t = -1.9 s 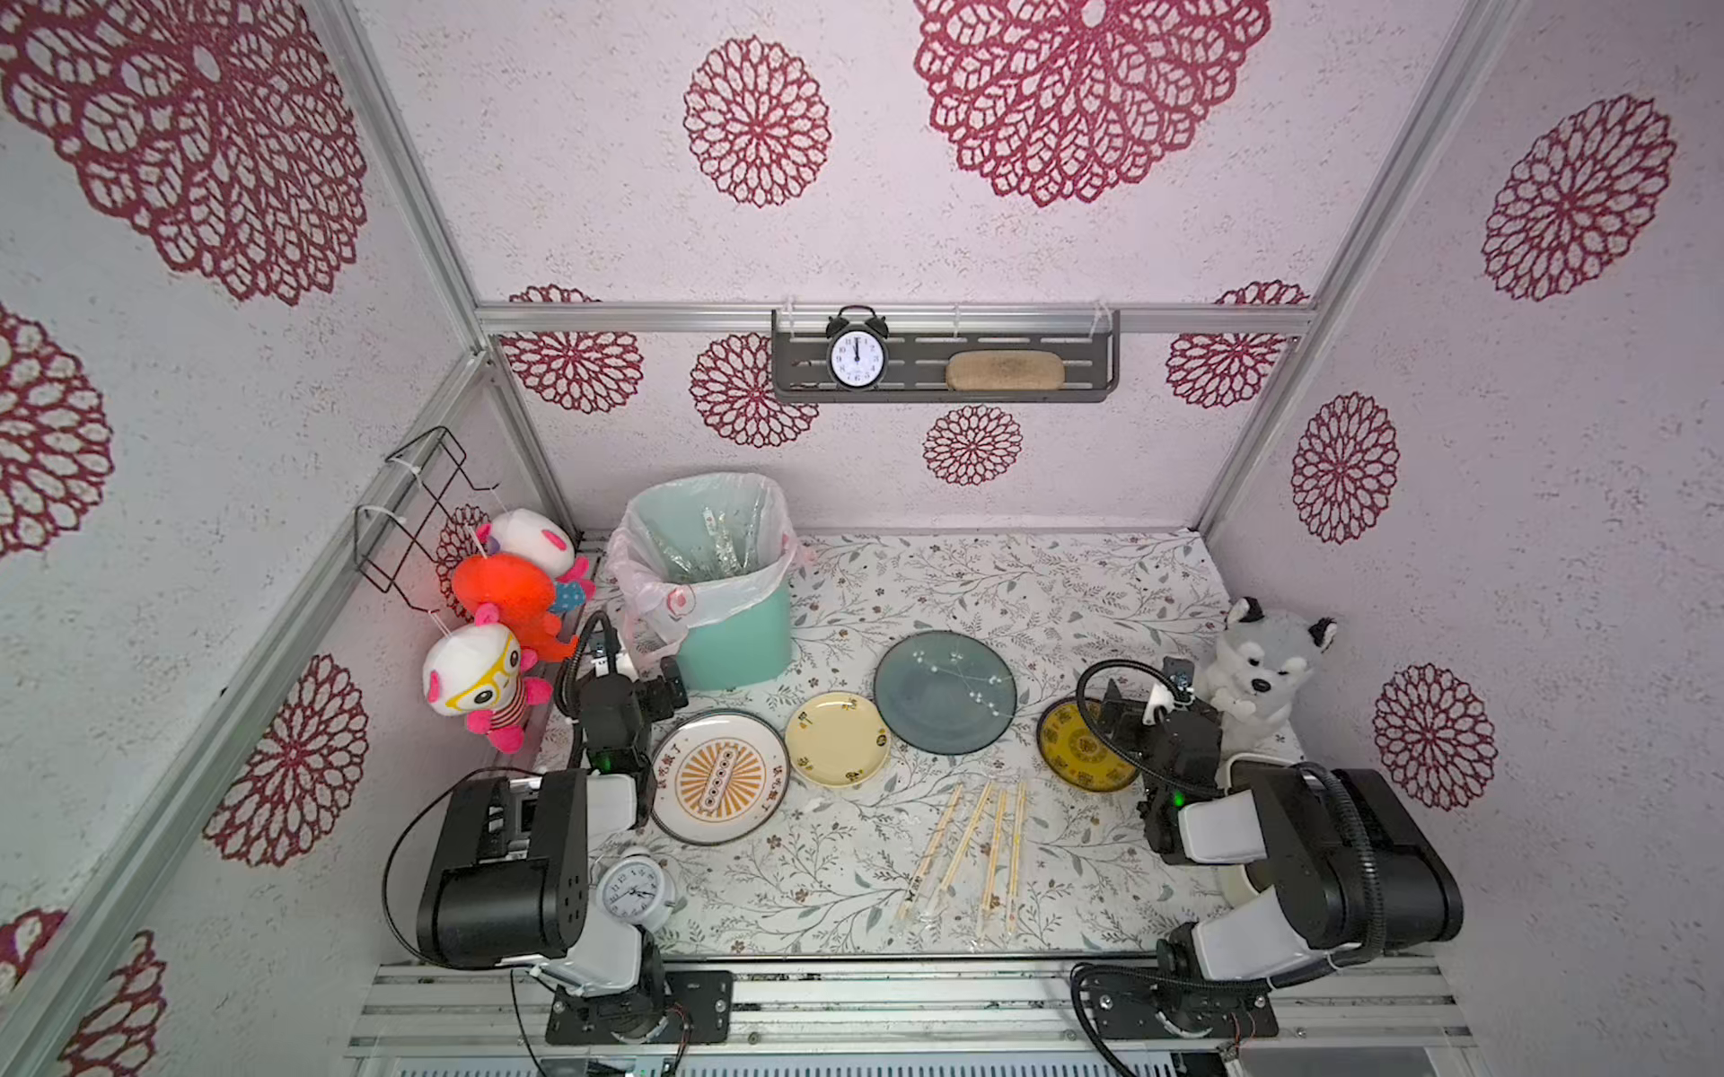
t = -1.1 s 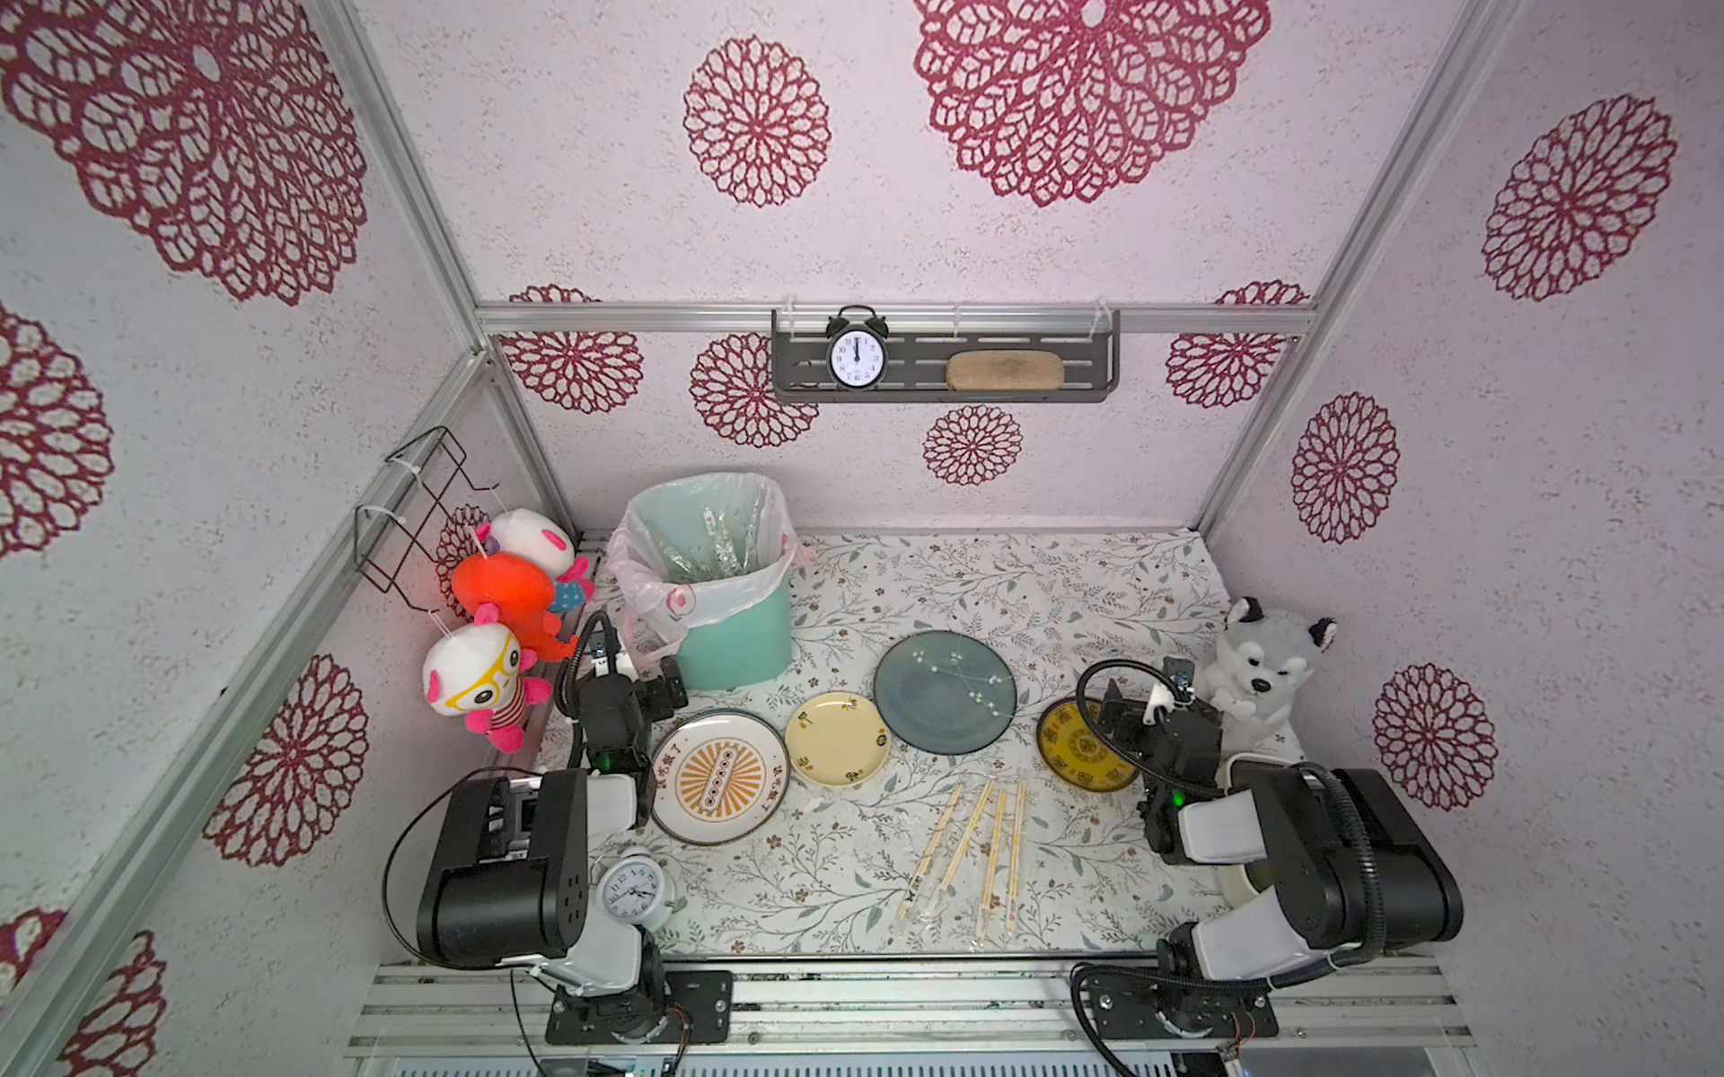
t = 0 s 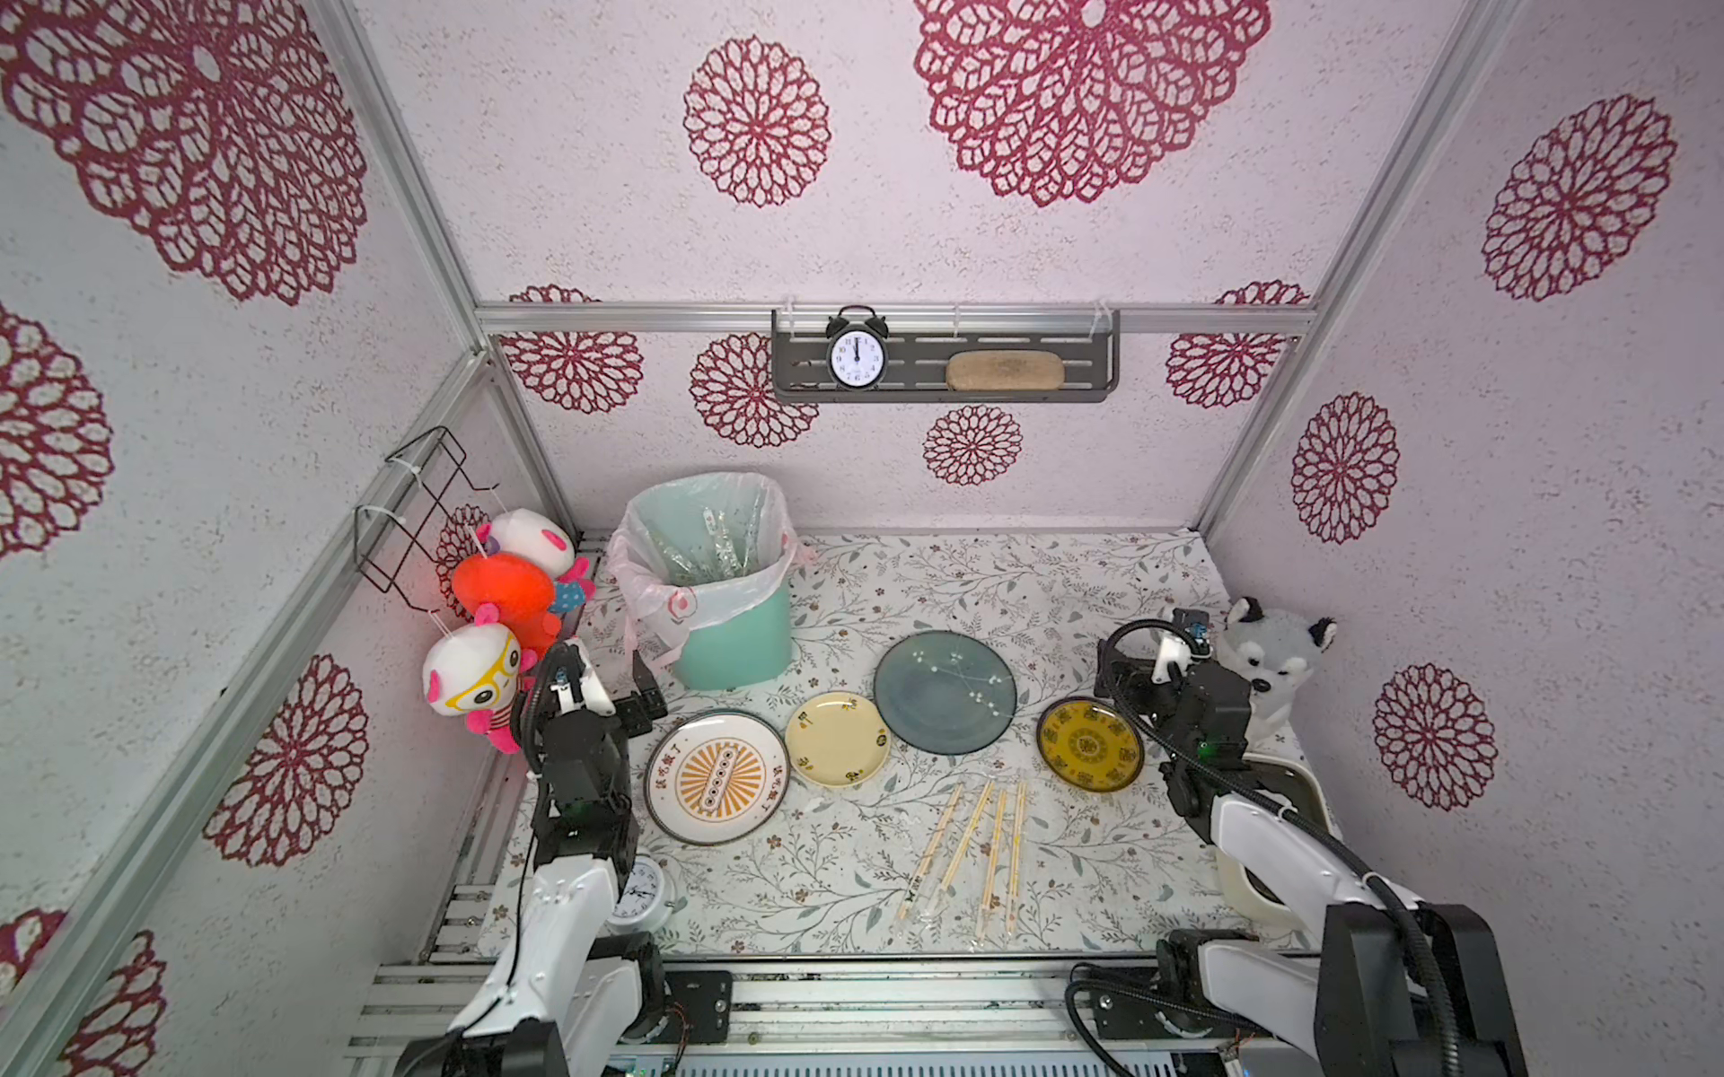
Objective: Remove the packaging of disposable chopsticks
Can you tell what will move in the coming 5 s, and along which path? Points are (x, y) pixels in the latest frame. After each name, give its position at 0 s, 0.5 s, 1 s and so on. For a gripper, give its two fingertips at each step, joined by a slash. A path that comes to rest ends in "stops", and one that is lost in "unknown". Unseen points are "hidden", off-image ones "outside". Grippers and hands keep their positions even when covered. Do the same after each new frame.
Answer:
robot's left gripper: (561, 677)/(635, 655) (572, 673)/(638, 647) (752, 683)/(803, 689) (855, 731)/(912, 753) (884, 738)/(943, 764) stops
robot's right gripper: (1102, 644)/(1169, 650) (1093, 636)/(1141, 658) (1020, 712)/(1073, 718) (1009, 809)/(1058, 813) (1018, 830)/(1047, 832) (1014, 813)/(1020, 813) (1012, 797)/(1031, 797) (1008, 830)/(1024, 829) (1006, 827)/(1023, 827) (1025, 815)/(1027, 815) (1031, 814)/(1033, 814)

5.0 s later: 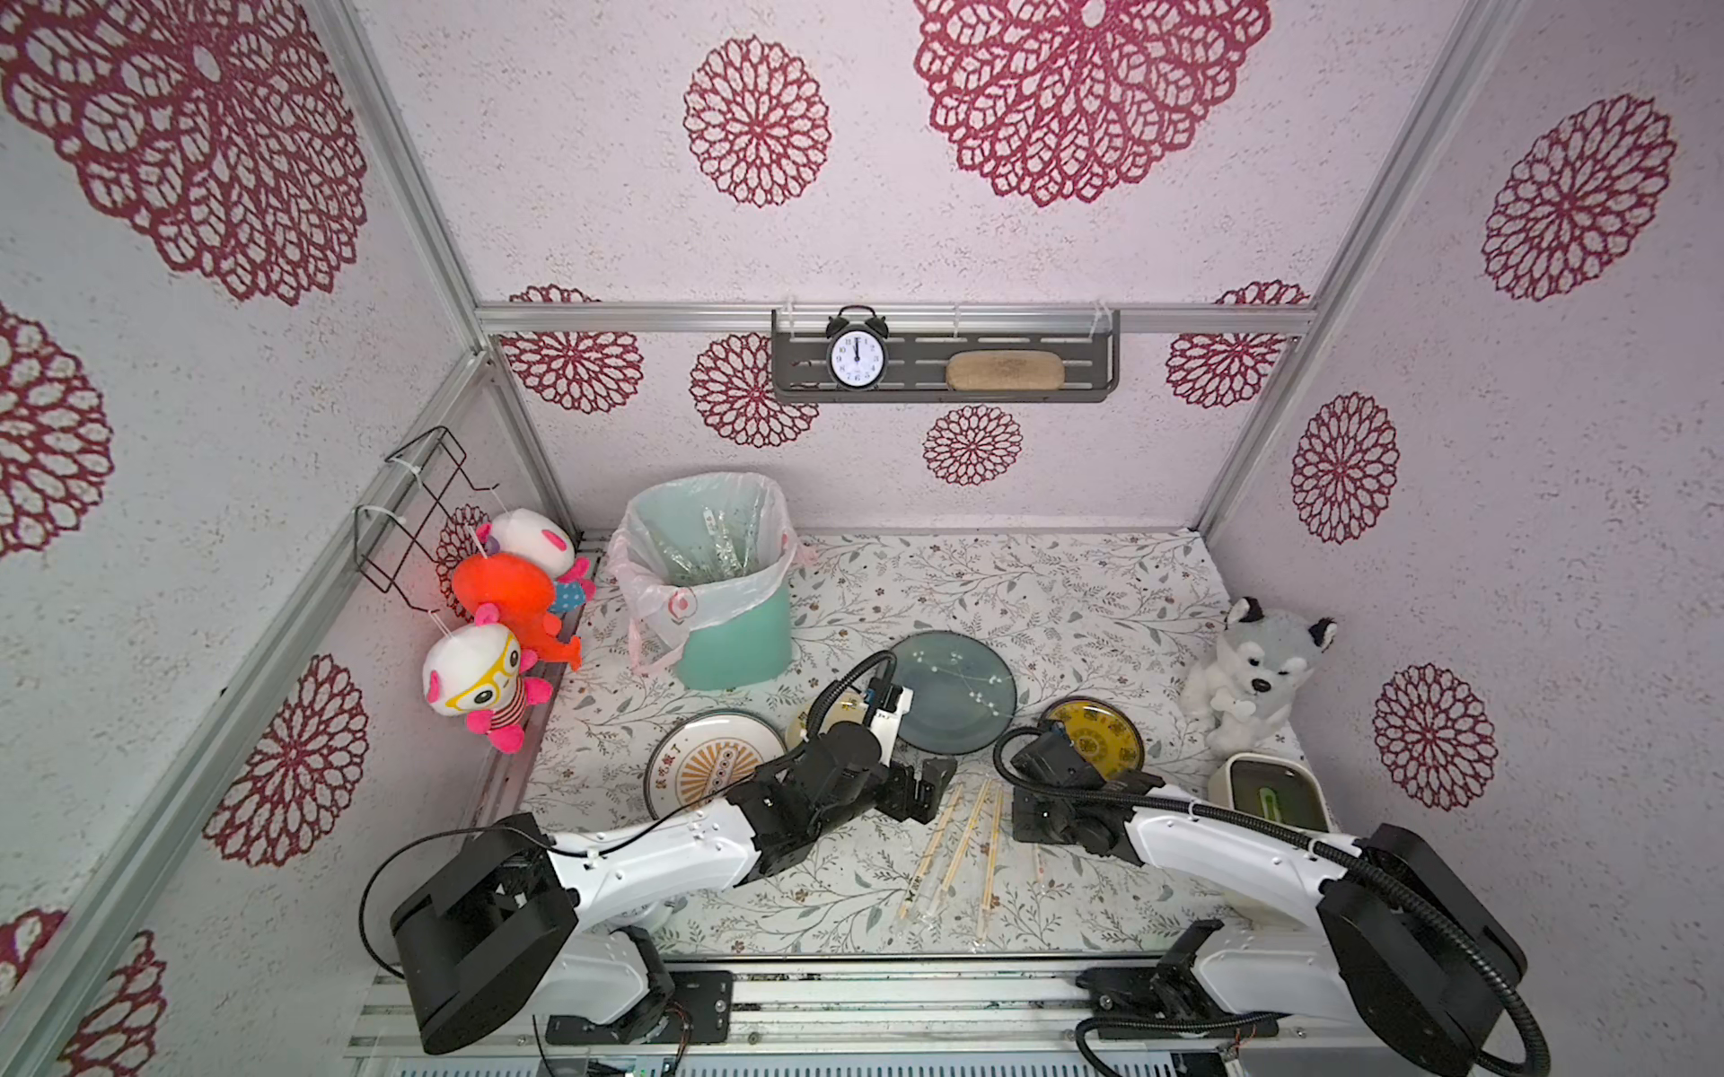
wooden chopstick pair: (1034, 835) (1037, 813) (983, 722) (956, 724) (937, 721) (919, 717) (905, 714) (909, 709) (908, 725) (910, 736) (910, 744)
clear plastic chopstick wrapper: (1034, 848) (1040, 827) (986, 732) (957, 735) (936, 732) (917, 728) (902, 724) (907, 722) (908, 737) (910, 747) (910, 755)
robot's left gripper: (894, 740)/(954, 766) (908, 726)/(967, 752) (935, 675)/(990, 700) (962, 690)/(968, 693) (946, 681)/(949, 683) (928, 683)/(930, 686) (937, 692)/(938, 695) (935, 686)/(941, 700) (924, 672)/(936, 702) (930, 686)/(931, 688) (926, 698)/(927, 703)
robot's right gripper: (1031, 814)/(1033, 814) (1029, 793)/(1030, 793) (988, 748)/(989, 747) (953, 742)/(955, 741) (931, 763)/(968, 720) (912, 766)/(930, 706) (898, 772)/(901, 736) (896, 764)/(896, 762) (900, 778)/(900, 776) (901, 782)/(901, 780) (904, 793)/(904, 790)

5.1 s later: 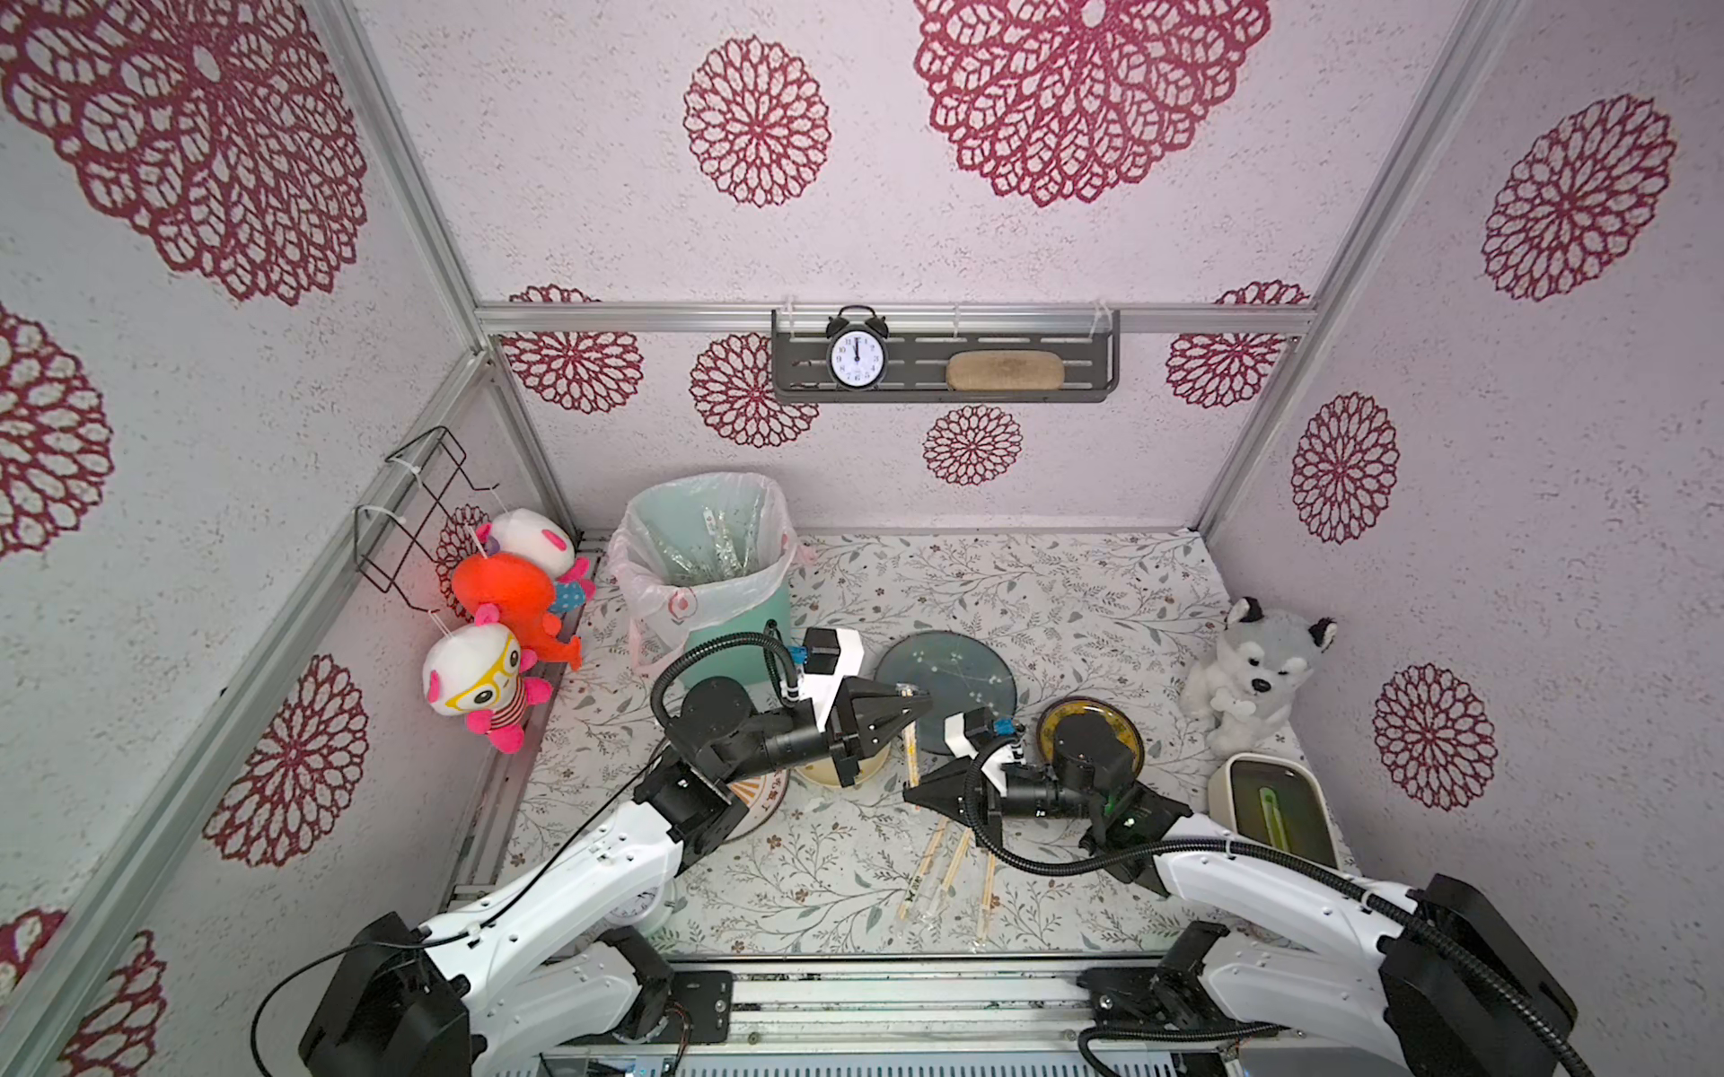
robot's left gripper: (927, 698)/(929, 702) (930, 705)/(931, 709) (931, 715)/(932, 719) (932, 717)/(933, 721) (935, 733)/(939, 744) (908, 676)/(927, 727) (920, 664)/(934, 707) (939, 675)/(940, 677) (937, 705)/(938, 709) (933, 713)/(935, 718) (939, 726)/(941, 730)

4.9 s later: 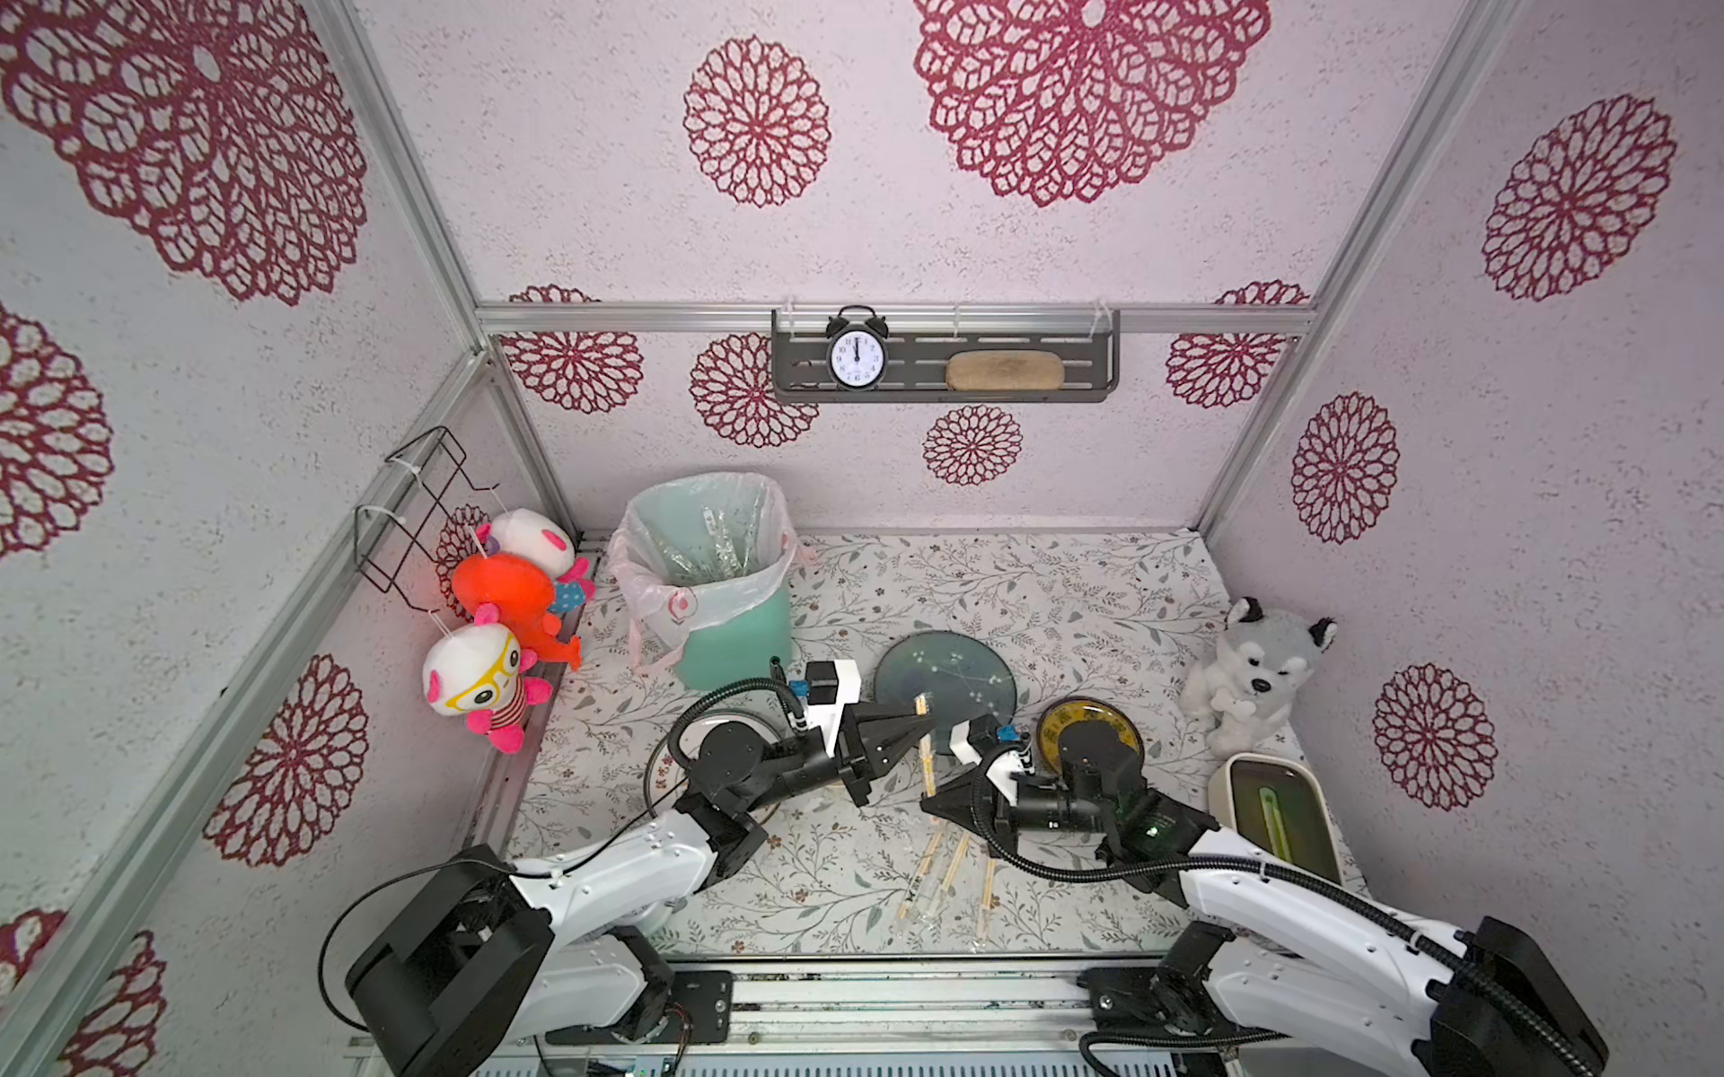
wooden chopstick pair: (927, 754) (933, 760) (940, 765) (943, 770) (951, 739) (963, 742) (972, 738) (976, 735) (971, 731) (944, 743) (935, 749)
robot's left gripper: (935, 722)/(937, 726) (938, 731)/(939, 735) (942, 740)/(945, 746) (950, 752)/(952, 756) (957, 774)/(960, 780) (954, 766)/(967, 805) (947, 731)/(968, 802) (971, 732)/(978, 760) (981, 746)/(981, 749) (947, 757)/(948, 759) (940, 771)/(941, 774)
robot's right gripper: (921, 801)/(921, 799) (927, 808)/(927, 805) (932, 813)/(932, 811) (936, 811)/(936, 809) (935, 787)/(936, 784) (941, 780)/(941, 777) (947, 767)/(947, 765) (943, 774)/(943, 771) (940, 776)/(941, 772) (952, 771)/(977, 694) (927, 745)/(931, 721)

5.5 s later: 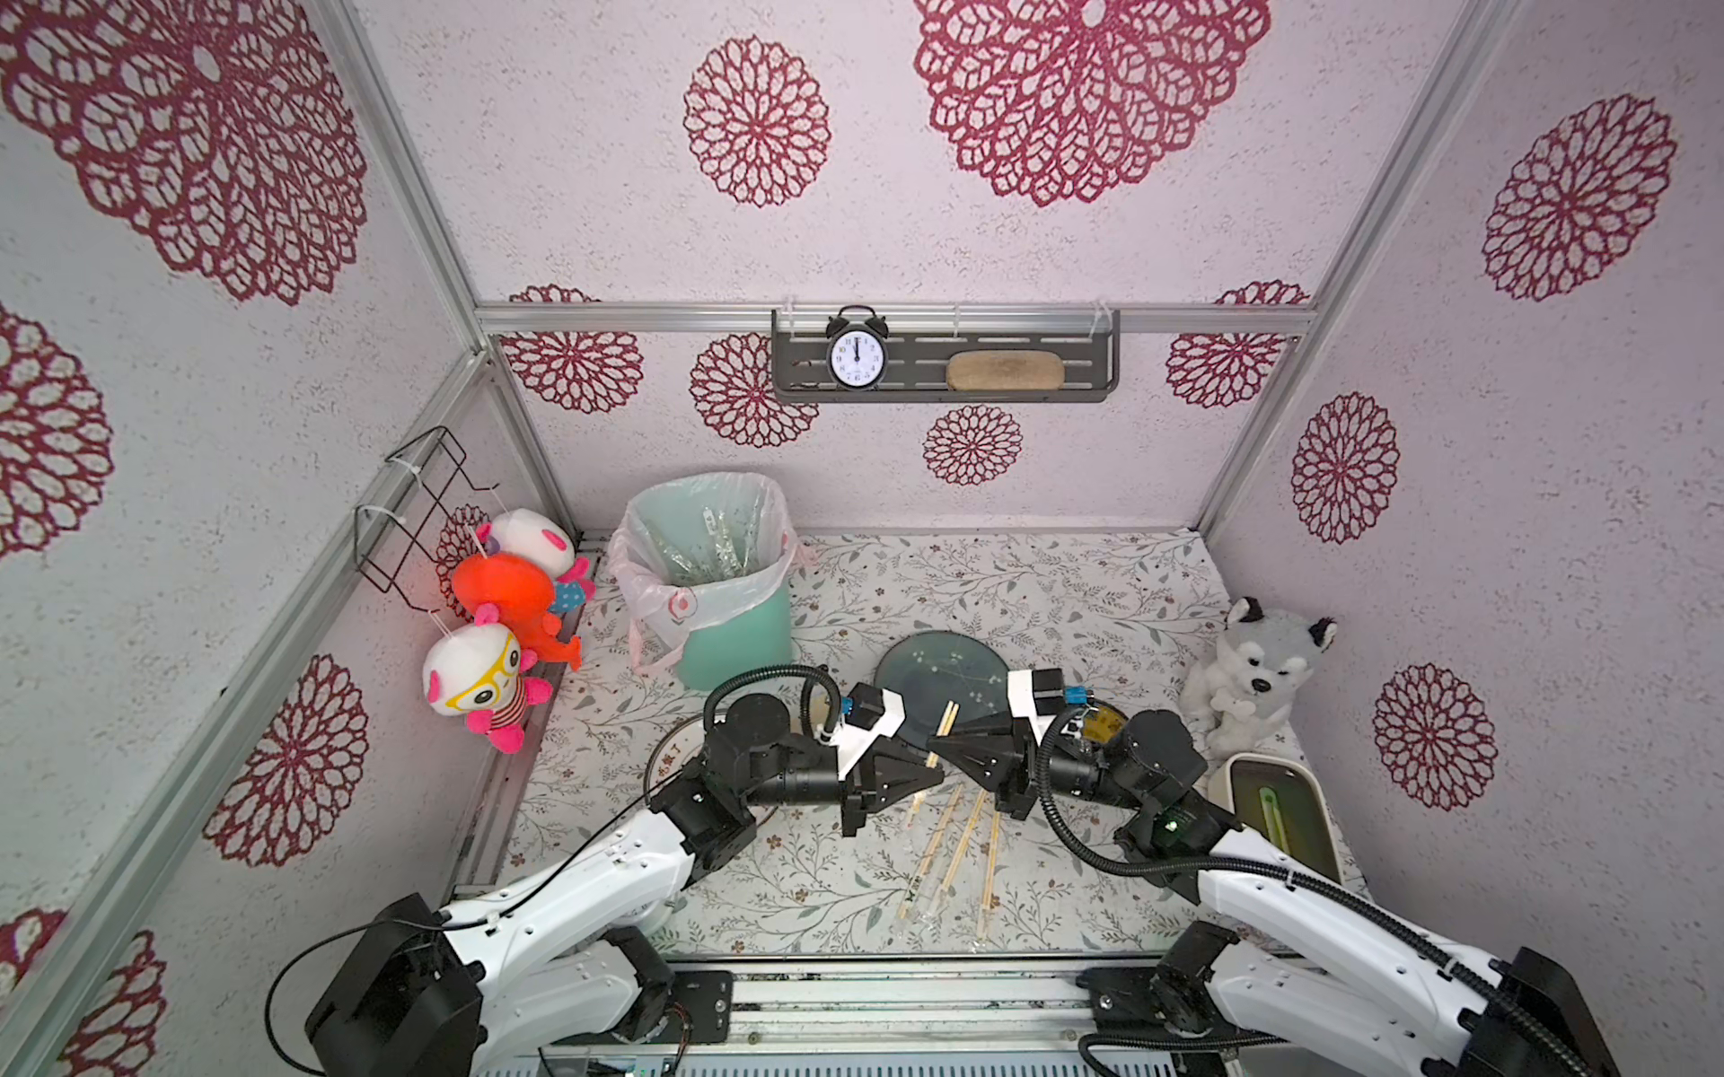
wooden chopstick pair: (932, 754) (943, 754) (964, 727) (975, 714) (1014, 725) (1052, 737) (1094, 754) stops
clear plastic chopstick wrapper: (913, 800) (919, 805) (919, 805) (913, 797) (889, 755) (865, 712) (849, 676) (846, 675) (859, 681) stops
robot's left gripper: (941, 775)/(942, 778) (939, 773)/(941, 781) (939, 783)/(940, 787) (937, 767)/(938, 773) (925, 802)/(926, 803) (872, 718)/(873, 719) (881, 722)/(882, 723) (883, 730)/(884, 731) stops
robot's right gripper: (928, 741)/(929, 733) (938, 738)/(938, 735) (963, 707)/(964, 705) (979, 691)/(979, 689) (1019, 615)/(1020, 612) (1046, 584)/(1048, 584) (1076, 691)/(1078, 690) (1087, 709)/(1089, 708) (1083, 717)/(1085, 716) stops

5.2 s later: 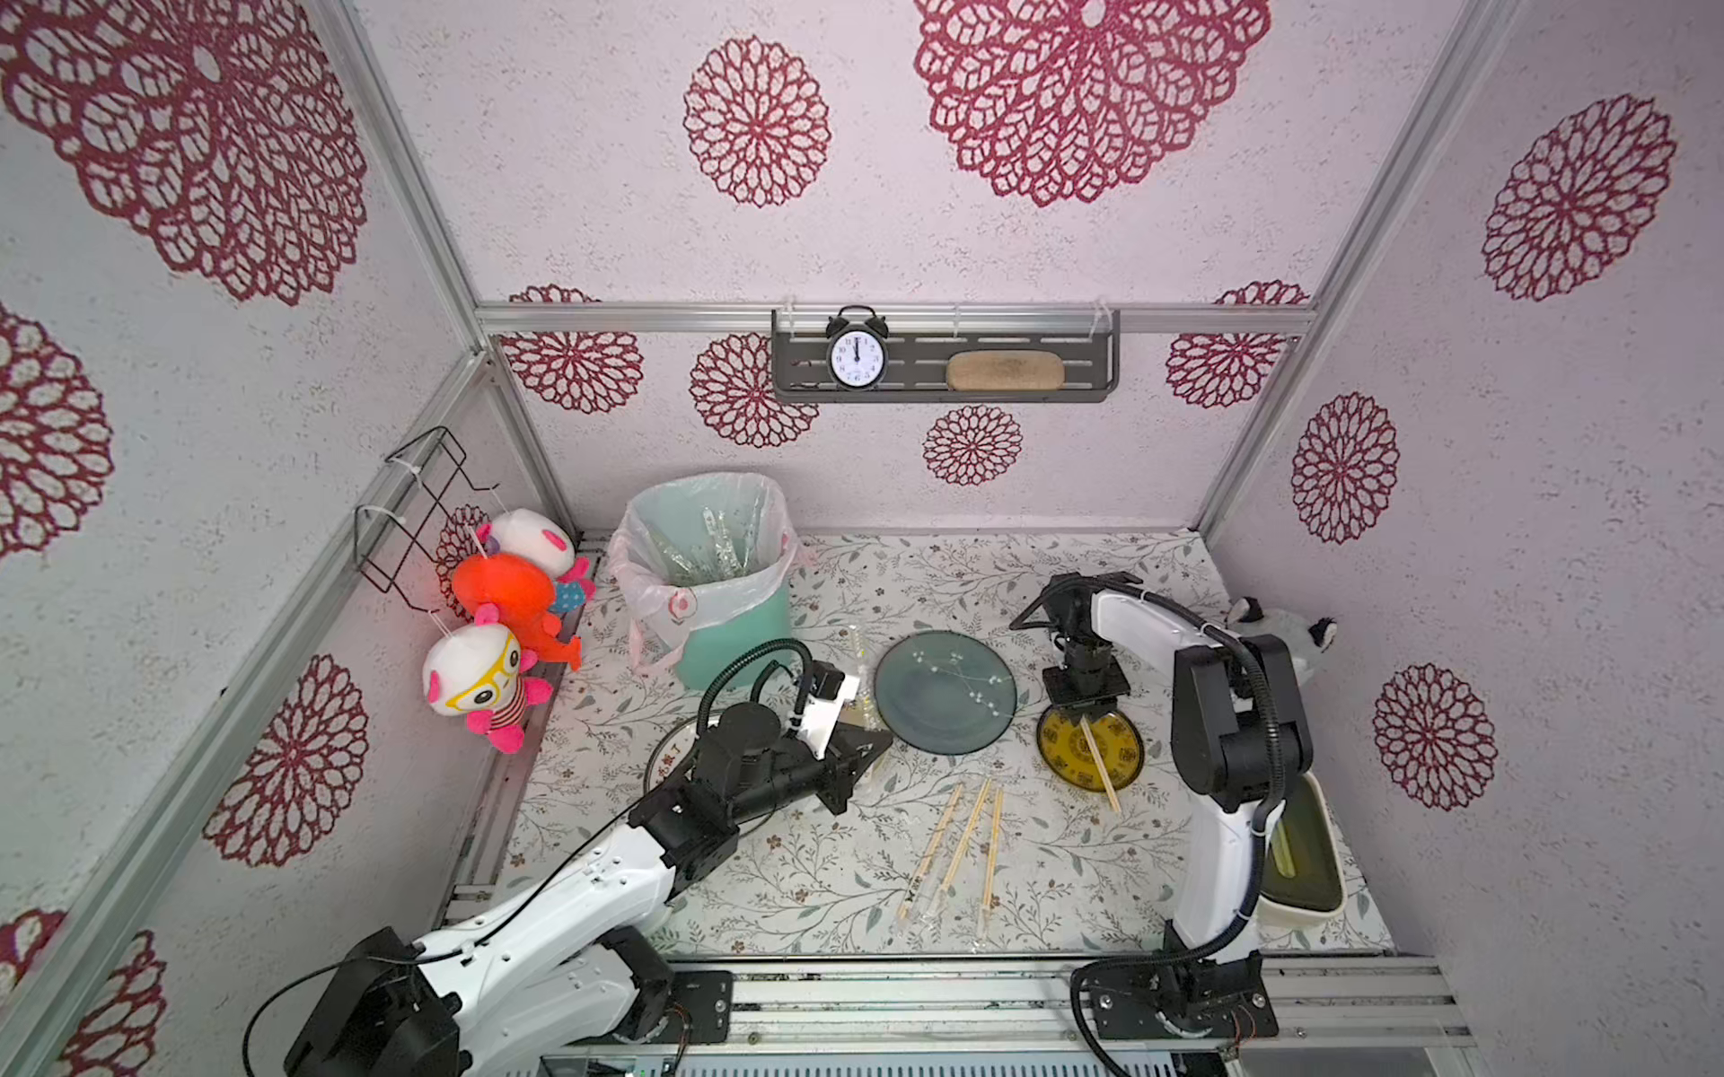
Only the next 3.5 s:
clear plastic chopstick wrapper: (862, 681) (854, 697) hidden (727, 541) hidden hidden hidden (716, 541)
robot's left gripper: (890, 739)/(891, 740) (837, 658)/(837, 659) (704, 503)/(705, 503) (707, 529)/(714, 529) (660, 519)/(733, 522) (727, 567)/(810, 576) (855, 732)/(916, 764) (876, 772)/(934, 804)
robot's right gripper: (1076, 722)/(1092, 719) (1051, 664)/(1116, 656) (996, 646)/(1056, 637) (1001, 670)/(1056, 656) (1002, 675)/(1057, 660) (991, 705)/(1046, 695) (966, 810)/(1030, 798) (980, 837)/(1009, 832)

